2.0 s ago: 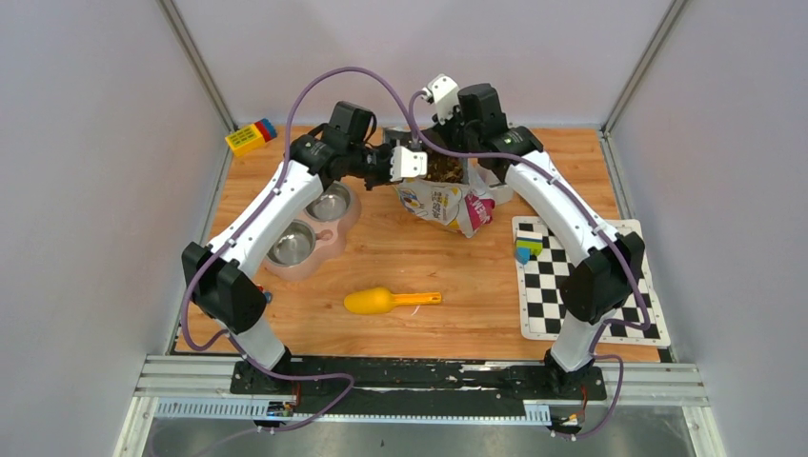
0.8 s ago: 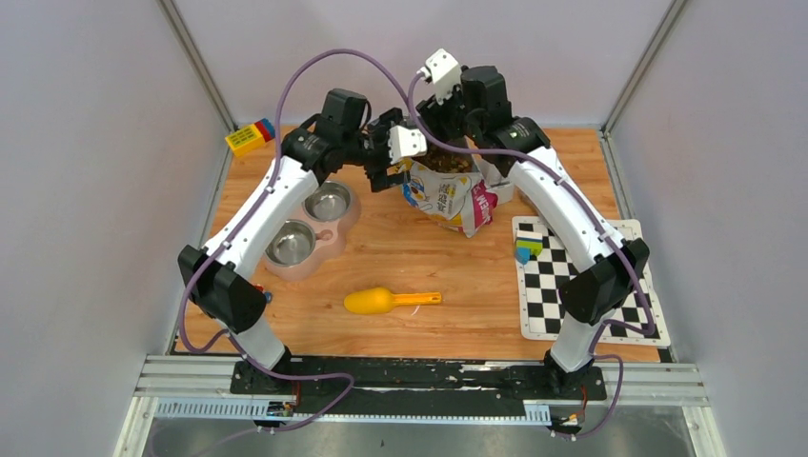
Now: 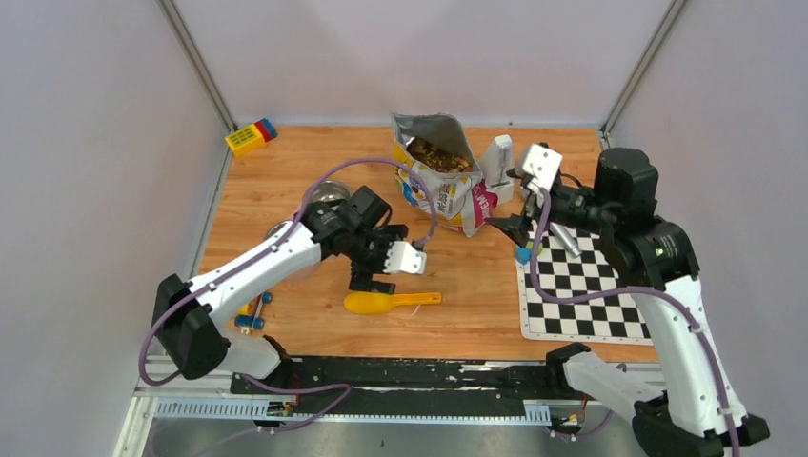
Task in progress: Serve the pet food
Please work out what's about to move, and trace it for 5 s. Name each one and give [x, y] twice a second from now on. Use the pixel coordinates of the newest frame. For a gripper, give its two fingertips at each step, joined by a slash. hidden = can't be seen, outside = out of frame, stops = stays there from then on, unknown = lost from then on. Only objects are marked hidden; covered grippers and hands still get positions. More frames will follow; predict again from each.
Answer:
yellow plastic scoop: [388, 300] [388, 300] [388, 300] [401, 289] [374, 178] [386, 179] [382, 188] stops
robot's left gripper: [388, 254]/[379, 289] [438, 281]/[427, 312] [429, 284]/[423, 310] [421, 299]/[421, 300] [410, 169]/[410, 176] [383, 143]/[382, 149] [372, 160]/[370, 168] [368, 161]/[366, 170] [367, 163]/[366, 172] [362, 163]/[361, 172] [359, 144]/[358, 195]
robot's right gripper: [485, 218]/[503, 174] [524, 227]/[556, 185] [530, 215]/[566, 175] [537, 192]/[578, 151] [539, 153]/[586, 100] [463, 180]/[466, 168] [431, 190]/[427, 195] [420, 202]/[413, 207] [404, 207]/[397, 212] [413, 204]/[408, 206] [417, 202]/[416, 203]

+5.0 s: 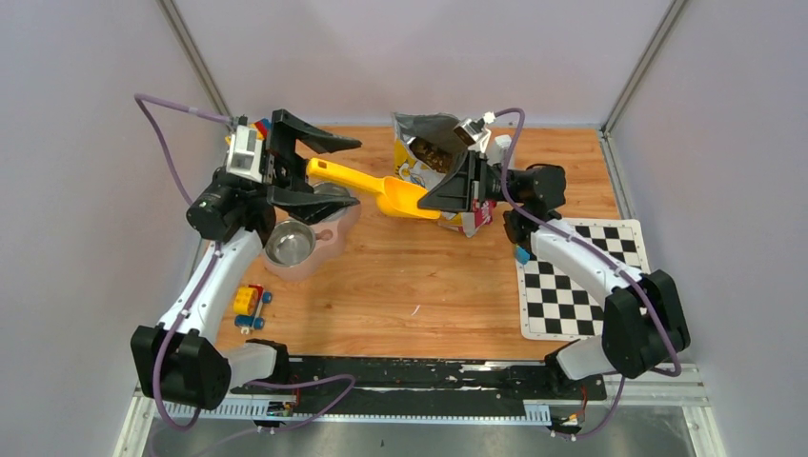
yellow plastic scoop: [380, 191] [398, 167] [411, 175] [409, 182] [406, 189] [403, 197] [423, 177] [444, 157] stops
pink double pet bowl with steel inserts: [311, 230] [311, 230] [311, 230] [311, 230] [311, 230] [311, 230] [311, 230] [311, 230] [311, 230] [313, 222] [331, 204]
robot's left gripper: [358, 144]/[357, 194] [354, 155]/[350, 206] [322, 106]/[344, 136] [310, 135]/[336, 172] [351, 174]/[357, 220] [353, 185]/[360, 227] [293, 190]/[315, 221] [301, 206]/[323, 227] [301, 211]/[324, 229] [304, 203]/[326, 221] [329, 185]/[348, 205]
robot's right gripper: [418, 201]/[417, 201] [440, 169]/[440, 169] [451, 179]/[451, 178] [470, 147]/[472, 146] [447, 200]/[448, 199] [436, 196]/[437, 195] [469, 163]/[471, 162] [484, 165]/[485, 164] stops

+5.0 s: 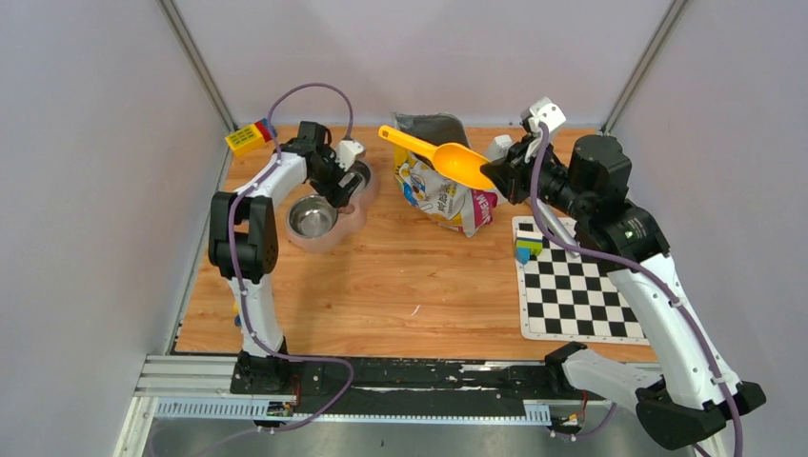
yellow plastic scoop: [443, 157] [446, 155] [430, 160] [404, 186] [398, 193] [396, 197] stops
robot's left gripper: [329, 186]/[348, 205] [339, 178]/[357, 198] [294, 127]/[324, 157] [325, 155]/[339, 201] [358, 186]/[359, 231] [366, 193]/[364, 230] [366, 194]/[365, 226] stops
robot's right gripper: [482, 167]/[484, 166] [485, 165]/[486, 164] [467, 165]/[469, 164] [442, 179]/[443, 178] [432, 198]/[432, 197] stops

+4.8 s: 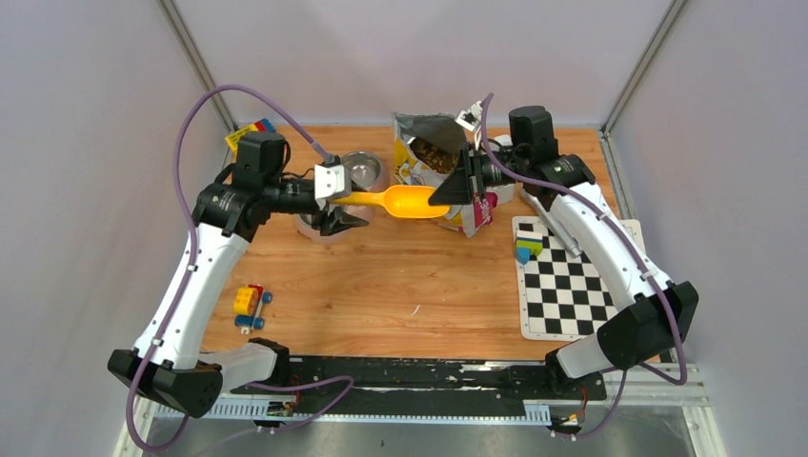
yellow plastic scoop: [396, 201] [396, 202] [396, 205] [397, 207] [396, 206] [396, 205] [397, 204] [398, 203] [396, 197] [386, 192] [366, 189]
robot's left gripper: [368, 196]/[370, 223] [368, 190]/[371, 224] [368, 189]/[371, 227] [371, 207]/[371, 216] [370, 204]/[370, 216] [371, 203]/[371, 221] [371, 206]/[372, 215] [373, 204]/[373, 213] [372, 198]/[373, 206] [360, 196]/[362, 203] [338, 197]/[342, 205]
robot's right gripper: [428, 201]/[429, 201] [428, 201]/[429, 200] [430, 204]/[430, 203] [431, 206]/[431, 206] [429, 204]/[429, 203] [428, 203]/[428, 202] [428, 202]/[429, 202] [429, 201]/[430, 200] [431, 197]/[434, 191] [467, 140]/[485, 127] [461, 124]/[480, 113]

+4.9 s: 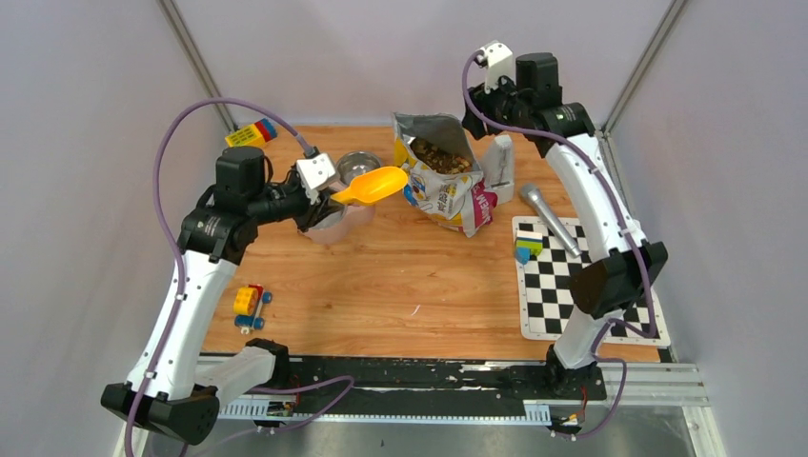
yellow plastic scoop: [366, 189] [362, 190] [361, 191] [360, 191] [360, 191] [360, 191] [361, 190] [371, 191] [374, 197] [374, 205] [373, 209]
open pet food bag: [443, 175] [443, 175] [443, 175] [443, 175] [445, 175] [453, 172] [467, 167] [461, 177] [452, 187] [443, 195] [435, 199]
white metronome-shaped object: [499, 169] [499, 169] [499, 169] [499, 169] [499, 169] [501, 166] hidden [510, 150] stops
robot's left gripper: [339, 197]/[343, 205] [335, 199]/[340, 207] [335, 202]/[339, 209] [334, 201]/[338, 209] [334, 201]/[338, 208] [334, 200]/[338, 207] [334, 200]/[338, 207] [346, 201]/[350, 208] [353, 194]/[357, 201] [352, 211]/[357, 217] [355, 213]/[359, 218]
robot's right gripper: [464, 124]/[482, 112] [449, 126]/[468, 114] [447, 135]/[466, 120] [454, 142]/[467, 130] [469, 133]/[470, 133] [483, 120]/[484, 119] [498, 110]/[498, 110] [469, 140]/[470, 139] [449, 153]/[450, 153] [429, 171]/[430, 170] [420, 178]/[421, 178]

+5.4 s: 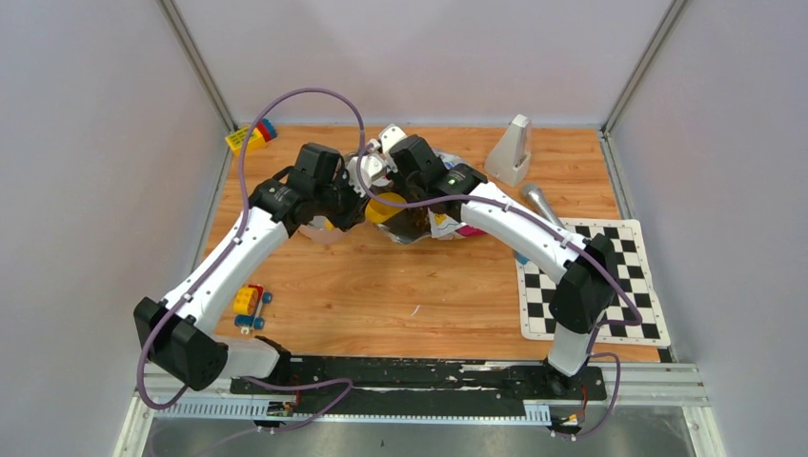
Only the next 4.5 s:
yellow plastic scoop: [372, 211] [379, 210] [384, 210] [386, 218] [389, 228] [396, 225] [400, 221] [401, 214] [400, 207] [396, 203]
robot's left gripper: [360, 213]/[365, 219] [366, 214]/[371, 220] [374, 210]/[379, 215] [375, 234]/[379, 240] [376, 229]/[380, 235] [383, 227]/[387, 233] [390, 222]/[395, 227] [391, 218]/[396, 223] [390, 206]/[395, 211] [381, 212]/[386, 217]

